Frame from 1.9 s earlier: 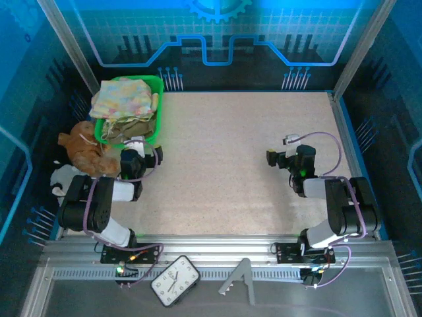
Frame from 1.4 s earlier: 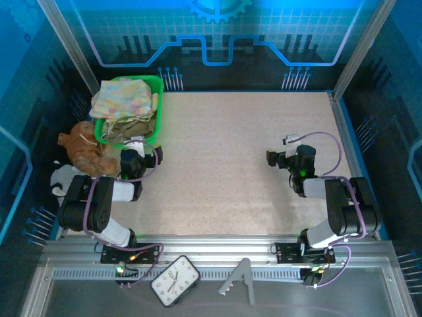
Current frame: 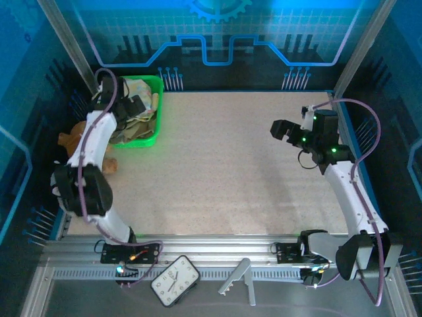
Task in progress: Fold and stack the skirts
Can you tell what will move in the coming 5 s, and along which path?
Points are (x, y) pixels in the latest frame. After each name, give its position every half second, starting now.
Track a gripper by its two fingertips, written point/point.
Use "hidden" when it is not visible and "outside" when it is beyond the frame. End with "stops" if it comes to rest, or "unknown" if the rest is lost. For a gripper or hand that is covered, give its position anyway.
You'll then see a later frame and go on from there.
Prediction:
pastel floral skirt: (123, 99) (123, 99) (123, 99) (123, 99) (123, 99) (124, 97) (131, 95) (170, 119) (210, 142) (221, 151) (220, 154)
robot's left gripper: (116, 117)/(138, 106) (136, 107)/(148, 102) (140, 96)/(141, 96) (128, 93)/(149, 85) (95, 120)/(110, 104) (108, 110)/(110, 108) (112, 83)/(112, 83) (202, 108)/(203, 108) (250, 169)/(258, 180) (207, 136)/(229, 137) (179, 160)/(199, 149)
robot's right gripper: (275, 126)/(295, 133) (274, 130)/(294, 137) (273, 128)/(293, 136) (272, 126)/(292, 135) (269, 121)/(289, 129) (263, 124)/(284, 131) (264, 125)/(286, 132) (265, 132)/(286, 138) (282, 152)/(304, 162) (261, 163)/(282, 168) (224, 167)/(242, 155)

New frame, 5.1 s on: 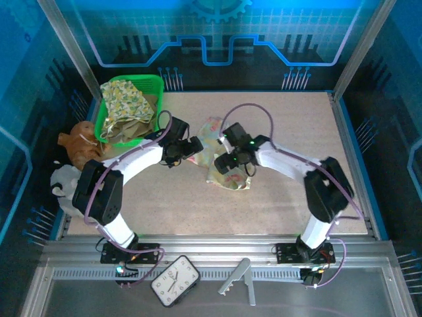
pastel floral skirt: (220, 155) (221, 155) (226, 153) (229, 152) (229, 152) (228, 151) (225, 149) (226, 150) (230, 151) stops
robot's left gripper: (179, 160)/(198, 149) (186, 156)/(201, 148) (193, 154)/(193, 154) (180, 159)/(193, 151) (176, 158)/(195, 147) (178, 165)/(196, 154) (181, 144)/(199, 132) (175, 166)/(188, 148) (176, 170)/(191, 153) (187, 175)/(202, 159) (196, 176)/(205, 163)
robot's right gripper: (221, 166)/(238, 154) (230, 154)/(232, 153) (279, 139)/(289, 143) (243, 163)/(264, 159) (227, 187)/(244, 178) (245, 161)/(245, 161) (251, 143)/(252, 142) (248, 153)/(248, 153) (260, 158)/(261, 158) (259, 154)/(281, 156) (262, 159)/(280, 171)

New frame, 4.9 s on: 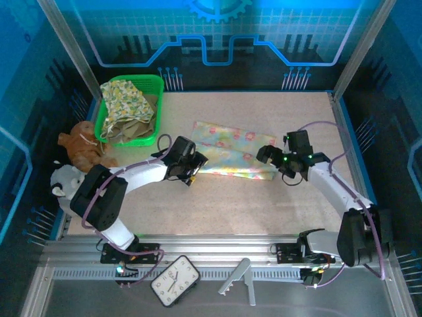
pastel floral skirt: (231, 151) (231, 151) (231, 151) (231, 151) (231, 151) (232, 149) (230, 142) (228, 135) (226, 128) (231, 152) (231, 157)
robot's left gripper: (196, 177)/(206, 163) (196, 171)/(200, 165) (199, 161)/(199, 161) (201, 156)/(201, 156) (201, 156)/(201, 156) (196, 137)/(196, 137) (184, 71)/(184, 70) (176, 25)/(176, 25) (179, 151)/(182, 150) (171, 175)/(188, 160) (191, 184)/(209, 172)
robot's right gripper: (260, 156)/(279, 167) (262, 158)/(279, 171) (261, 159)/(277, 173) (268, 165)/(278, 174) (270, 164)/(276, 169) (281, 148)/(281, 148) (291, 88)/(291, 88) (276, 50)/(277, 50) (262, 153)/(264, 153) (263, 160)/(281, 169) (250, 131)/(266, 140)

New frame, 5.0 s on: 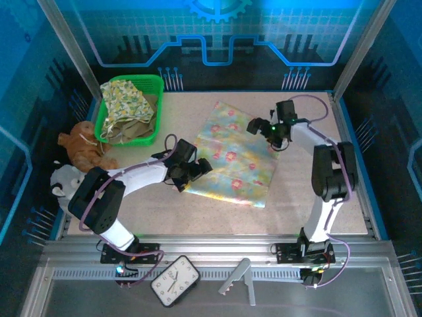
pastel floral skirt: (231, 157) (229, 153) (228, 152) (227, 151) (227, 151) stops
robot's left gripper: (191, 185)/(209, 172) (190, 190)/(207, 176) (177, 186)/(193, 170) (165, 199)/(175, 186) (175, 193)/(183, 185) (176, 193)/(184, 186) (174, 193)/(183, 187) (182, 187)/(182, 187) (181, 177)/(181, 177) (179, 181)/(179, 181) (179, 182)/(179, 182)
robot's right gripper: (249, 130)/(266, 140) (233, 121)/(249, 129) (235, 121)/(251, 130) (254, 150)/(273, 160) (260, 166)/(279, 176) (262, 166)/(280, 177) (262, 168)/(280, 179) (258, 177)/(276, 186) (258, 188)/(269, 196) (259, 187)/(268, 195) (261, 187)/(262, 188)

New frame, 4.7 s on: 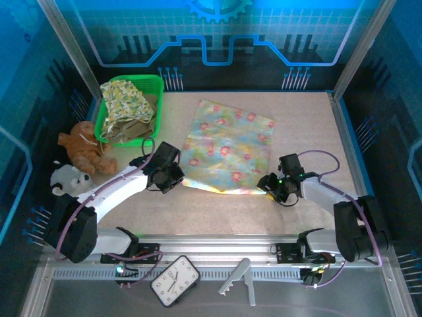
pastel floral skirt: (228, 150) (226, 146) (224, 141) (224, 138) (224, 136) (223, 135) (223, 136) (222, 136) (224, 145) (226, 155) (225, 155)
robot's left gripper: (179, 181)/(179, 181) (178, 182)/(178, 182) (173, 160)/(173, 160) (184, 116)/(184, 116) (182, 108)/(183, 107) (183, 108)/(183, 108) (180, 112)/(197, 104) (195, 128)/(212, 117) (196, 148)/(212, 138) (198, 151)/(215, 140) (200, 139)/(216, 127)
robot's right gripper: (259, 187)/(267, 193) (263, 188)/(263, 189) (265, 173)/(265, 173) (272, 142)/(273, 143) (268, 126)/(269, 127) (265, 125)/(266, 125) (261, 116)/(270, 124) (244, 119)/(257, 131) (241, 135)/(256, 146) (237, 132)/(252, 142) (229, 125)/(243, 136)

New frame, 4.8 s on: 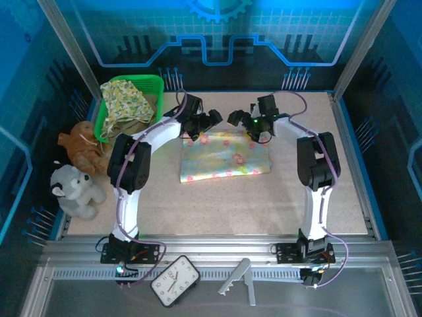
robot's left gripper: (204, 133)/(220, 121) (197, 136)/(212, 124) (196, 134)/(213, 123) (196, 164)/(213, 152) (198, 162)/(217, 153) (225, 167)/(232, 165) (223, 174)/(229, 172) stops
robot's right gripper: (228, 122)/(243, 133) (236, 125)/(251, 136) (245, 128)/(261, 139) (240, 150)/(256, 160) (245, 150)/(261, 162) (261, 166)/(269, 176) (256, 167)/(262, 177) (256, 167)/(262, 176) (255, 167)/(262, 176) (261, 159)/(269, 168) (258, 156)/(266, 163)

